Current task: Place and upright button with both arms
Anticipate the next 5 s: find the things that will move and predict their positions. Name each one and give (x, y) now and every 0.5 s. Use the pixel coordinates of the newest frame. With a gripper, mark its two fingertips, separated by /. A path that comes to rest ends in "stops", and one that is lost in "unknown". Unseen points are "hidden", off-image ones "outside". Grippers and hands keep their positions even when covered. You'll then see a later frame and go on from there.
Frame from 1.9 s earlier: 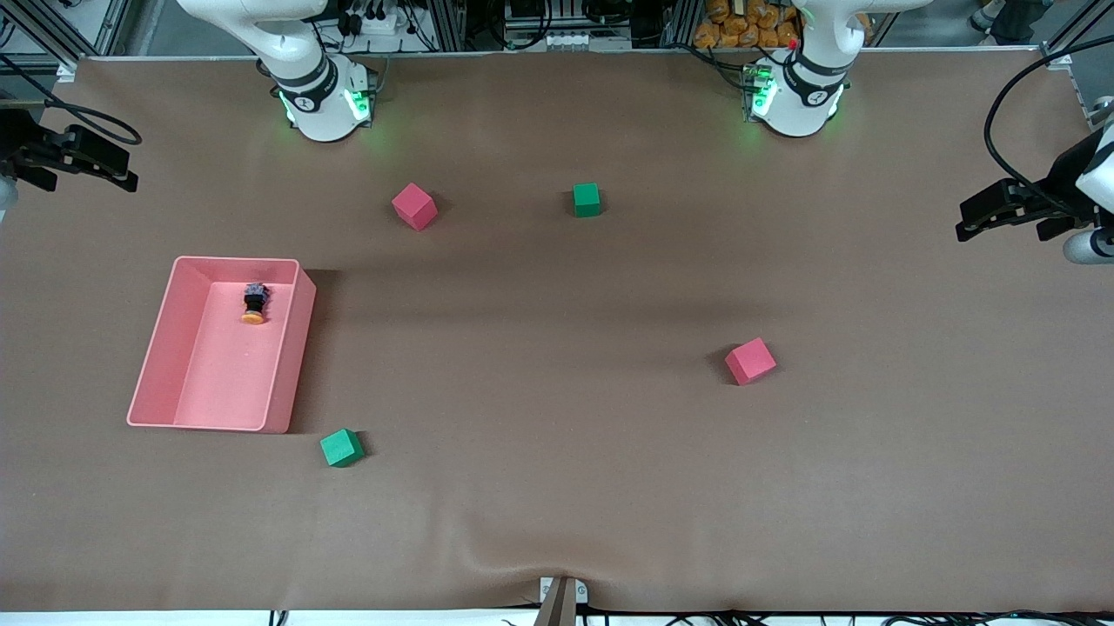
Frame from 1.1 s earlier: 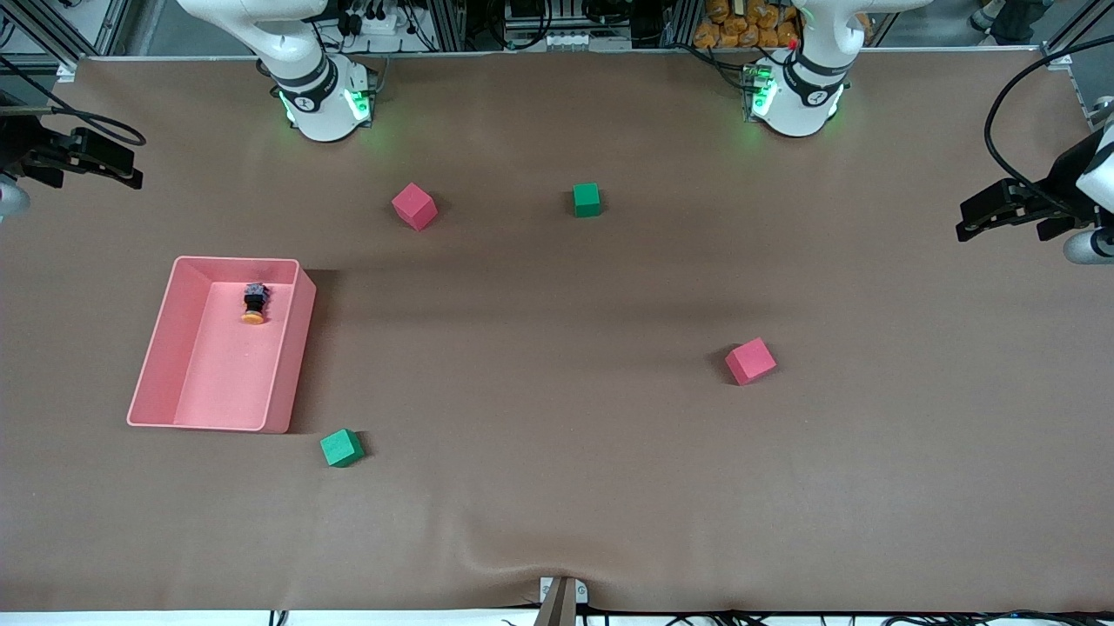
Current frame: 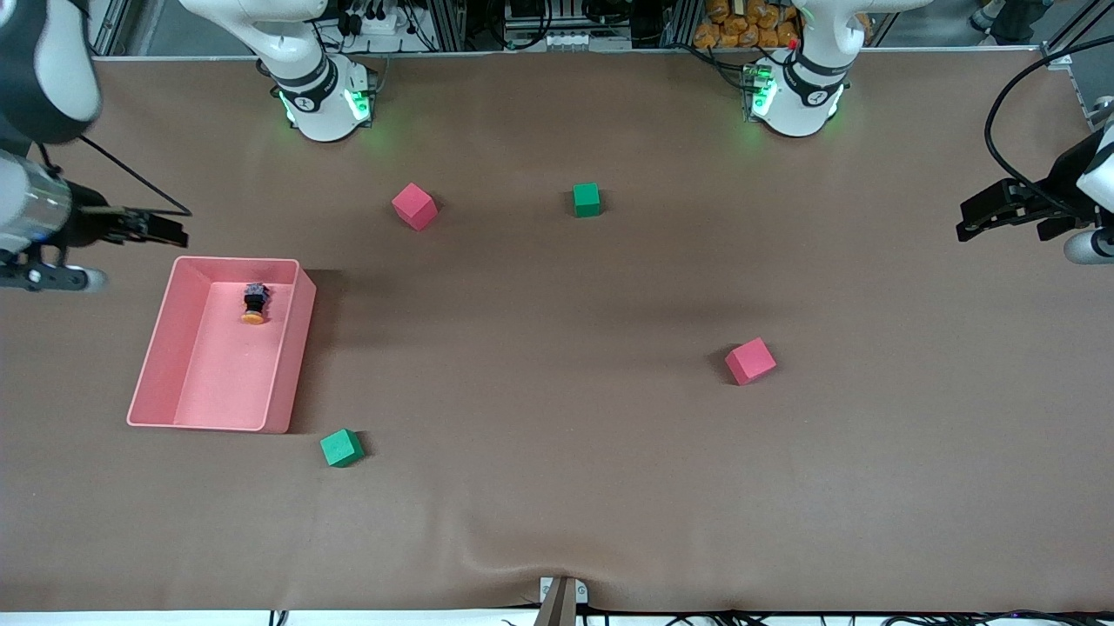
black push button with orange cap: (254, 303) (254, 303) (254, 303) (254, 303) (254, 303) (255, 303) (256, 303) (256, 303) (226, 314) (258, 318) (372, 309)
robot's right gripper: (123, 236)/(182, 239) (183, 269)/(234, 271) (213, 288)/(259, 291) (246, 296)/(288, 298) (245, 297)/(286, 300) (244, 297)/(285, 300) (253, 299)/(279, 300) (257, 300)/(272, 301) (226, 315)/(242, 315) (228, 321)/(246, 317) (351, 315)/(369, 308)

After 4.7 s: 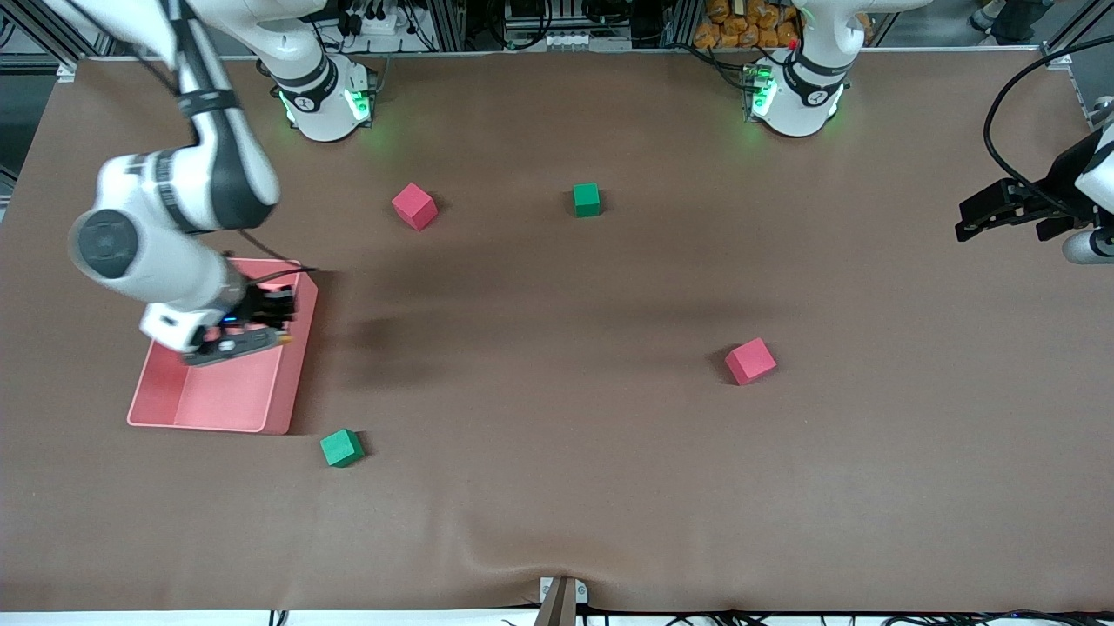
black push button with orange cap: (280, 318) (423, 304) (494, 306) (544, 312) (578, 317) stops
robot's left gripper: (962, 235)/(1037, 233) (962, 235)/(1037, 233) (962, 235)/(1037, 233) (962, 235)/(1037, 233) (962, 235)/(1037, 233) (962, 235)/(1037, 233) (962, 235)/(1037, 233) (962, 235)/(1037, 233) (954, 233)/(1029, 232) (884, 229)/(955, 232) (723, 249)/(784, 246)
robot's right gripper: (268, 321)/(287, 316) (400, 315)/(417, 308) (526, 302)/(543, 298) (561, 311)/(577, 309) (555, 319)/(592, 314) (492, 327)/(543, 328) (395, 341)/(450, 339) (279, 334)/(334, 334) (239, 324)/(295, 320) (191, 306)/(246, 301) (129, 270)/(193, 263)

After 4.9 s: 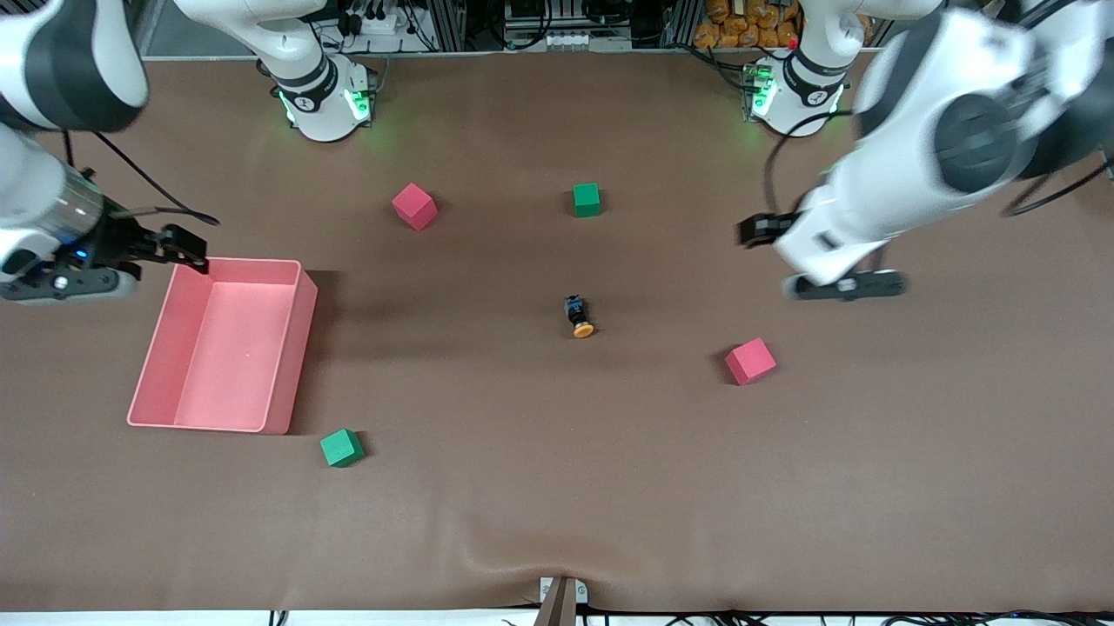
robot's left gripper: (747, 244)/(810, 241) (679, 272)/(737, 269) (671, 279)/(727, 277) (670, 281)/(726, 278) (653, 290)/(707, 283) (587, 296)/(636, 283) (564, 307)/(610, 296) (553, 310)/(598, 302) (561, 313)/(605, 305) stops
robot's right gripper: (140, 274)/(202, 267) (65, 247)/(137, 242) (38, 251)/(109, 245) (56, 252)/(128, 248) (57, 228)/(132, 225) (53, 210)/(126, 211) (50, 207)/(122, 209) (45, 207)/(117, 210) stops

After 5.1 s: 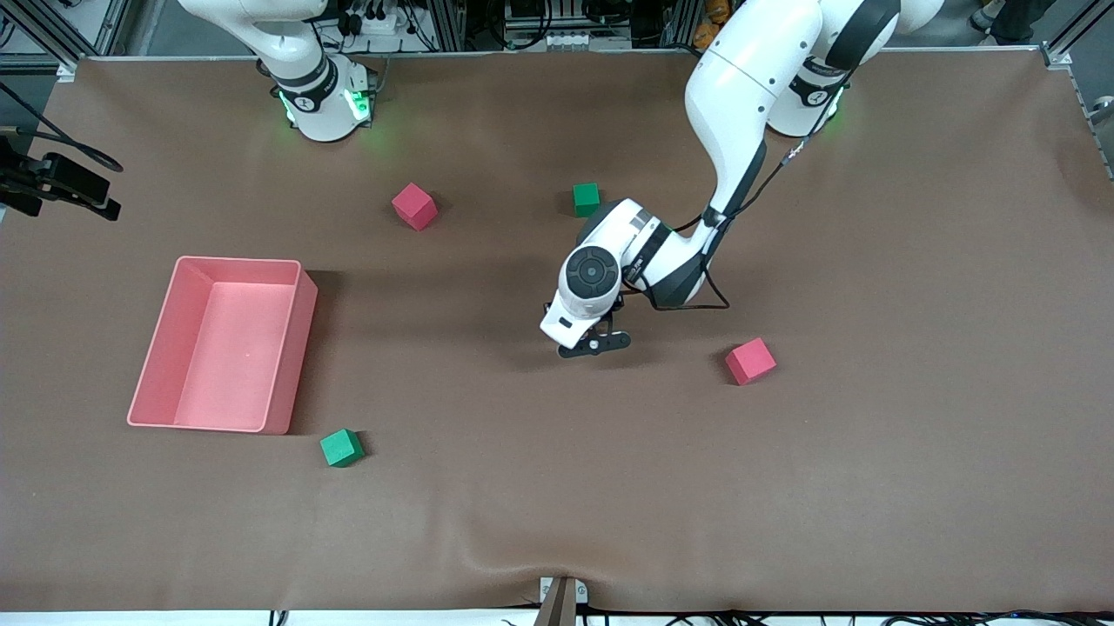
black push button with orange cap: (578, 317) (578, 317) (576, 315) (575, 304) (576, 285) (576, 268) (578, 276) (582, 287) (590, 303) (595, 313) (588, 317)
robot's left gripper: (564, 316)/(597, 310) (565, 316)/(593, 311) (566, 319)/(581, 316) (557, 319)/(573, 314) (559, 274)/(576, 267) (563, 270)/(579, 261) (558, 276)/(573, 266) (575, 295)/(589, 285) (586, 315)/(599, 305) (591, 325)/(603, 315) (580, 328)/(594, 319)

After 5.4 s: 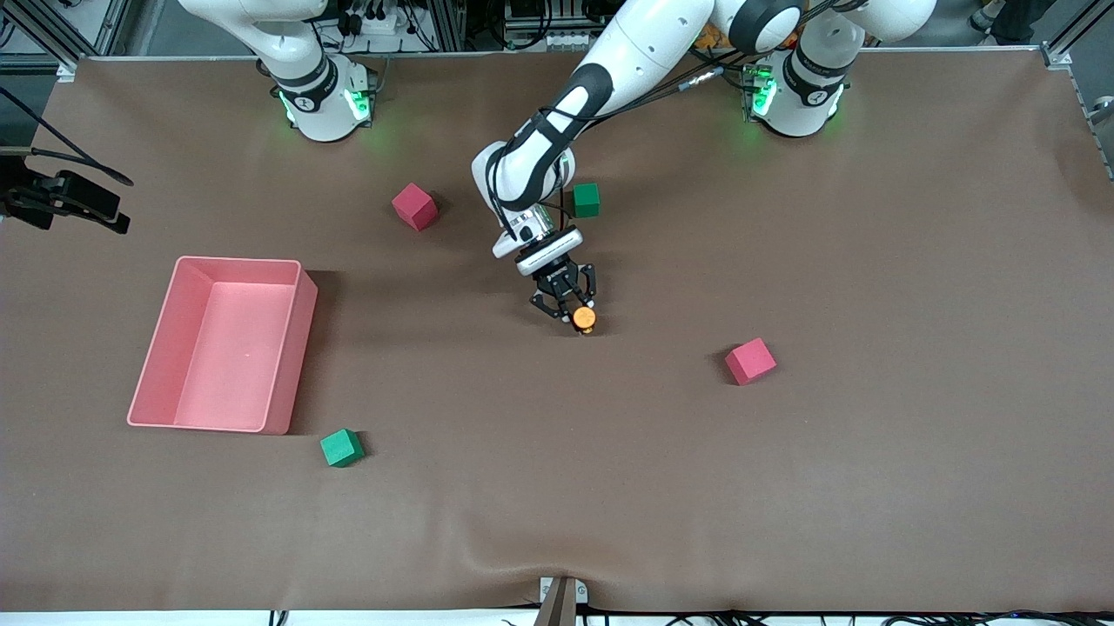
robot's left gripper: (579, 330)/(593, 322) (575, 327)/(589, 319) (560, 329)/(597, 307) (548, 324)/(588, 302) (538, 307)/(578, 283) (533, 279)/(576, 252) (559, 269)/(606, 238) (590, 261)/(641, 229) (609, 253)/(663, 223) (657, 243)/(715, 216) (720, 234)/(784, 213)

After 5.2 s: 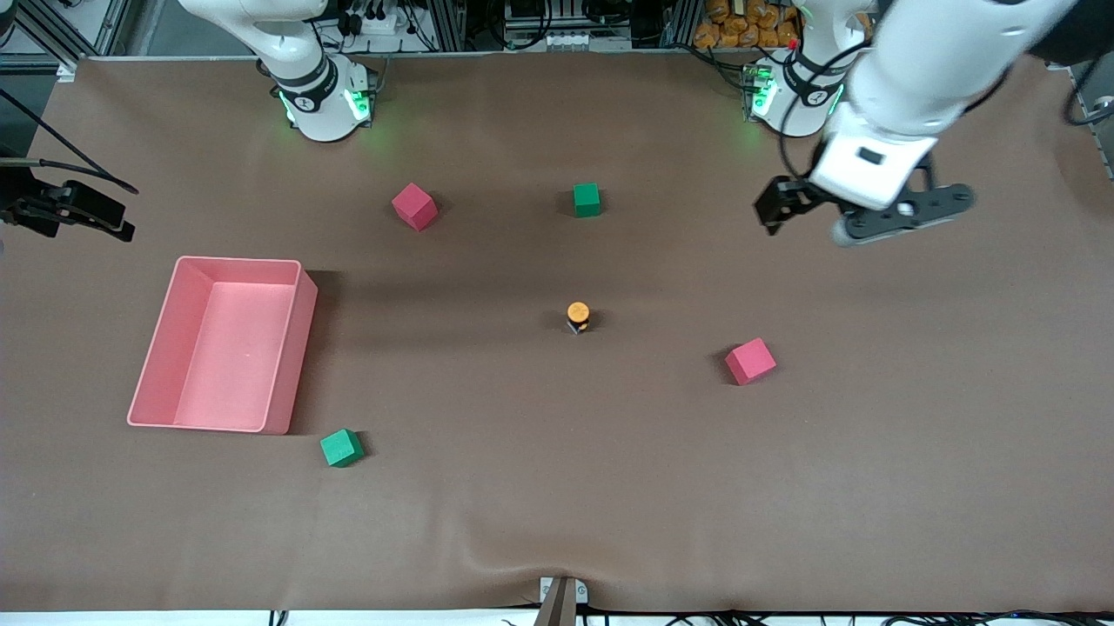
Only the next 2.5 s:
robot's left gripper: (770, 230)/(837, 212) (873, 266)/(939, 254) (986, 278)/(1056, 272) (1051, 235)/outside (1023, 216)/(1091, 213) (1003, 227)/(1077, 223)

